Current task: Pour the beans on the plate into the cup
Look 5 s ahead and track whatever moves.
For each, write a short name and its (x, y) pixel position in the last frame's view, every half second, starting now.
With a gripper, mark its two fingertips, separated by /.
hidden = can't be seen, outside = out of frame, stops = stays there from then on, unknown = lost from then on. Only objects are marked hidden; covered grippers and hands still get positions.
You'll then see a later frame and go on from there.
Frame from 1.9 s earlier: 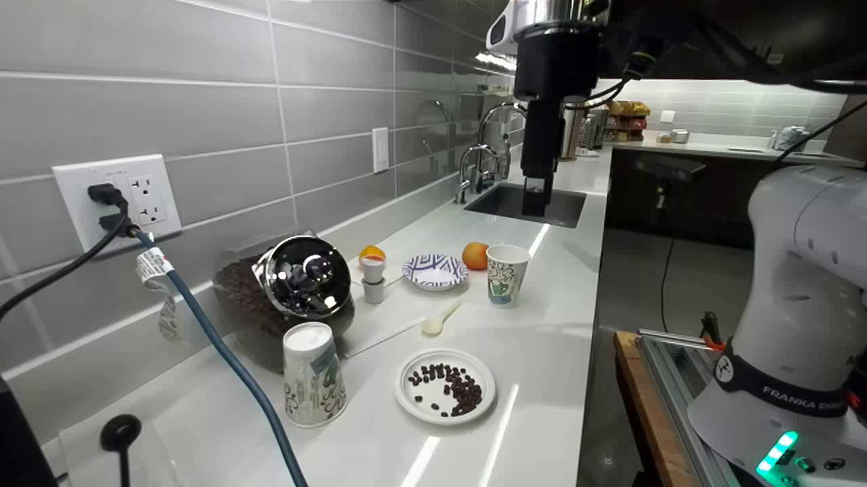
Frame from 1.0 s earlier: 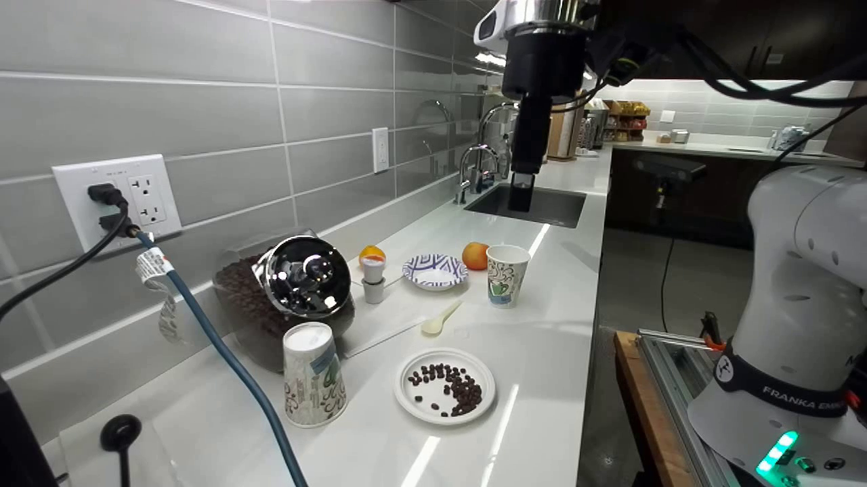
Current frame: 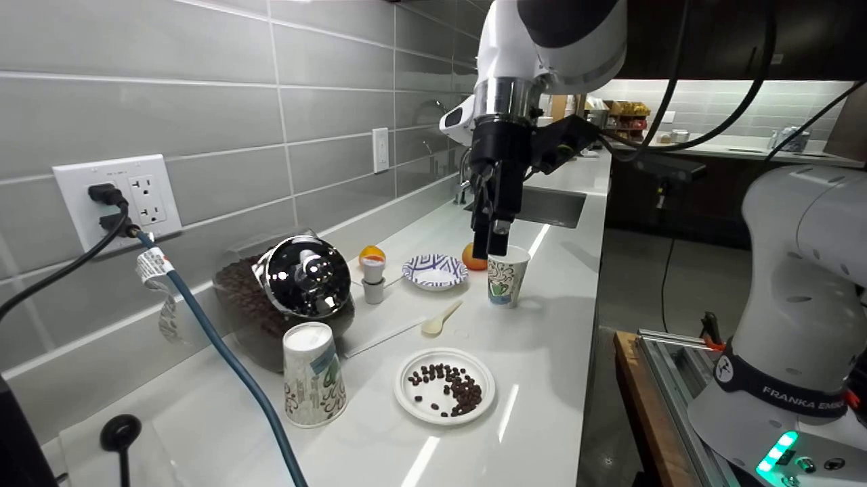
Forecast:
gripper: (480, 259)/(496, 255) (474, 267)/(493, 266) (456, 294)/(481, 294) (438, 318)/(460, 321) (425, 338)/(445, 340) (424, 342)/(445, 341) (419, 341)/(440, 340) (421, 347)/(443, 346) (427, 353)/(449, 351) (429, 355)/(449, 353) (434, 358)/(451, 357)

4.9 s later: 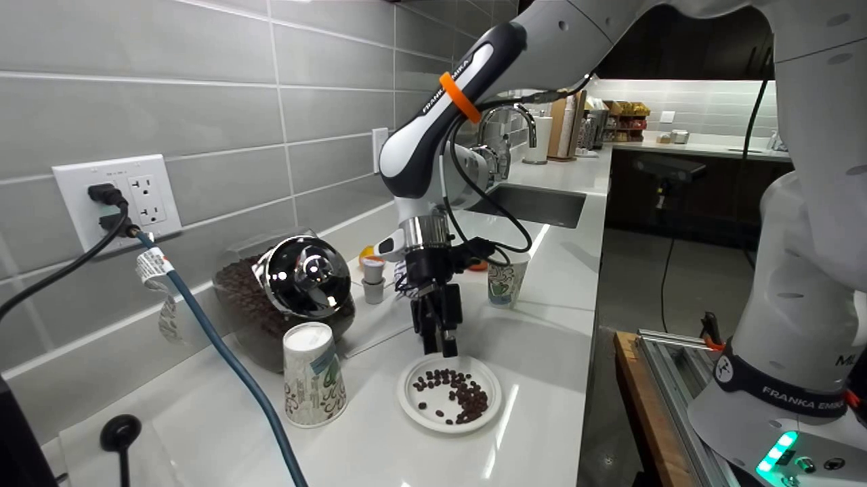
white paper plate: (450, 394) (453, 397) (455, 400) (458, 403) (459, 405) (462, 410) (471, 410) (473, 409) (473, 409) (471, 398) (461, 388)
dark brown beans: (457, 394) (459, 397) (462, 400) (464, 403) (466, 405) (469, 410) (481, 409) (482, 407) (482, 407) (479, 396) (470, 393)
gripper: (433, 358)/(450, 356) (438, 360)/(452, 358) (440, 362)/(452, 360) (441, 362)/(451, 361) (443, 366)/(451, 365) (445, 370)/(451, 369) (447, 371)/(450, 371) (448, 371)/(449, 371) (448, 370)/(449, 370) (449, 356)/(450, 355) (446, 340)/(447, 339)

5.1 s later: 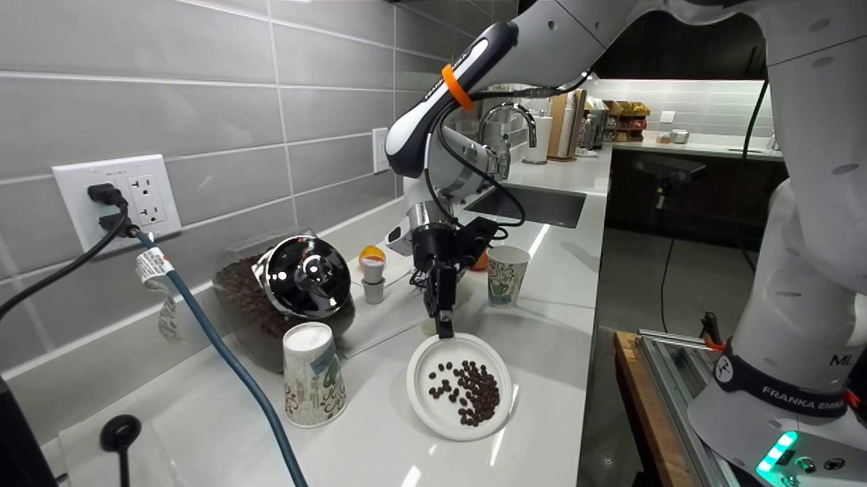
white paper plate: (459, 387) (460, 384) (458, 382) (455, 376) (445, 355) (435, 333) (431, 306) (431, 274) (444, 240) (456, 202) (461, 179)
dark brown beans: (469, 392) (475, 397) (472, 397) (468, 391) (457, 370) (447, 349) (440, 323) (439, 291) (451, 257) (458, 215) (460, 189)
gripper: (446, 339)/(446, 338) (447, 337)/(448, 336) (447, 336)/(447, 335) (445, 330)/(446, 329) (438, 317)/(439, 316) (432, 294)/(432, 293) (431, 270)/(431, 268) (433, 240)/(433, 238) (450, 210)/(450, 209) (471, 173)/(471, 171) (484, 163)/(484, 162)

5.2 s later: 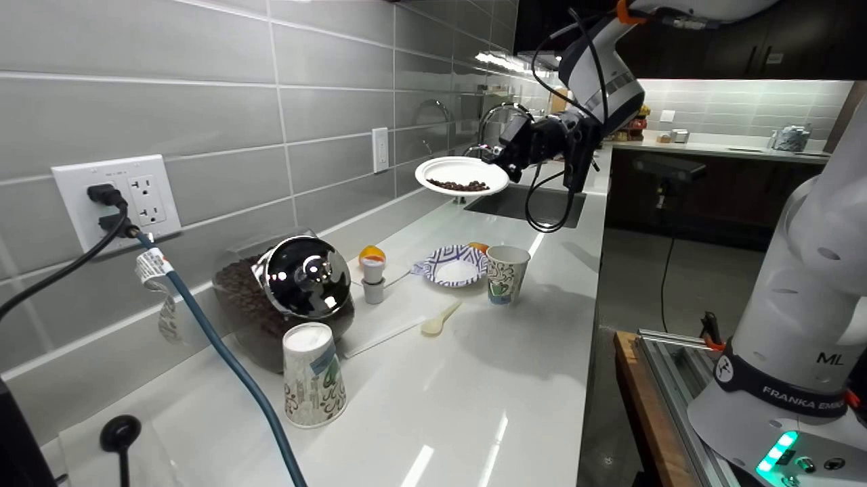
white paper plate: (462, 176) (461, 185) (464, 191) (467, 197) (470, 204) (466, 218) (458, 233) (456, 242) stops
dark brown beans: (459, 185) (455, 193) (458, 200) (462, 206) (465, 214) (460, 228) (453, 244) (450, 253) (448, 257) stops
gripper: (485, 164)/(485, 162) (485, 171)/(485, 170) (490, 174)/(490, 173) (492, 180)/(492, 178) (495, 190)/(495, 189) (491, 200)/(490, 199) (479, 216)/(479, 215) (476, 222)/(476, 221) stops

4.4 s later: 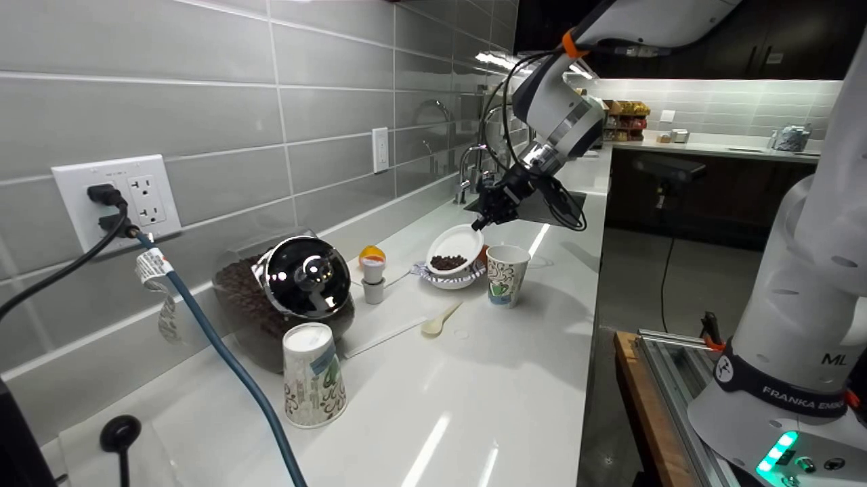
white paper plate: (455, 250) (460, 247) (464, 244) (468, 245) (469, 245) (464, 242) (460, 242) (457, 239) (453, 235) (449, 232) (458, 212)
dark brown beans: (448, 262) (452, 262) (456, 262) (458, 268) (455, 272) (450, 274) (447, 277) stops
gripper: (474, 230)/(474, 229) (476, 226)/(475, 225) (479, 218)/(478, 218) (481, 219)/(480, 219) (479, 218)/(479, 217) (472, 214)/(471, 214) (467, 216)/(466, 216) (462, 212)/(462, 213) (458, 208)/(457, 209) (453, 207)/(452, 208) (460, 187)/(459, 187)

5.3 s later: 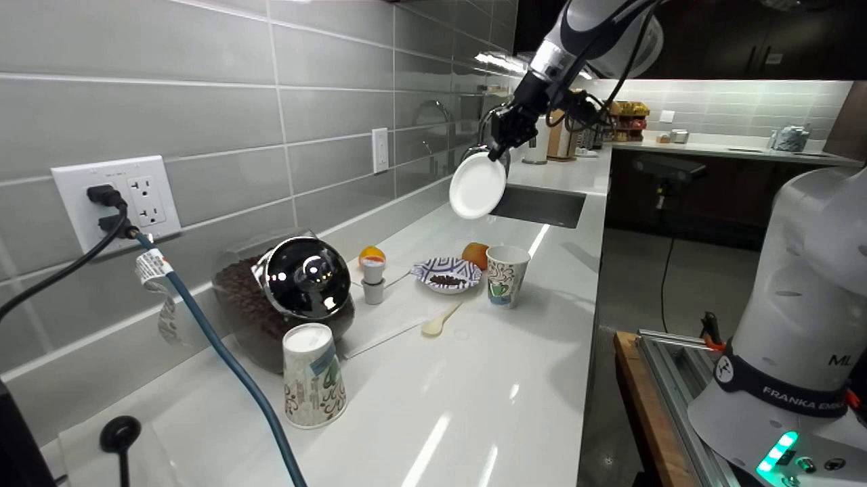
white paper plate: (477, 185) (511, 180) (511, 180) (502, 170) (489, 164) (485, 173) (478, 186) (471, 199) (457, 228) (452, 240) (451, 241)
gripper: (492, 159)/(491, 158) (532, 160)/(531, 159) (531, 159)/(530, 159) (523, 150)/(522, 149) (509, 145)/(509, 145) (506, 159)/(505, 158) (503, 164)/(503, 163) (493, 184)/(492, 183) (472, 195)/(471, 192) (469, 200)/(460, 186) (488, 177)/(471, 159)

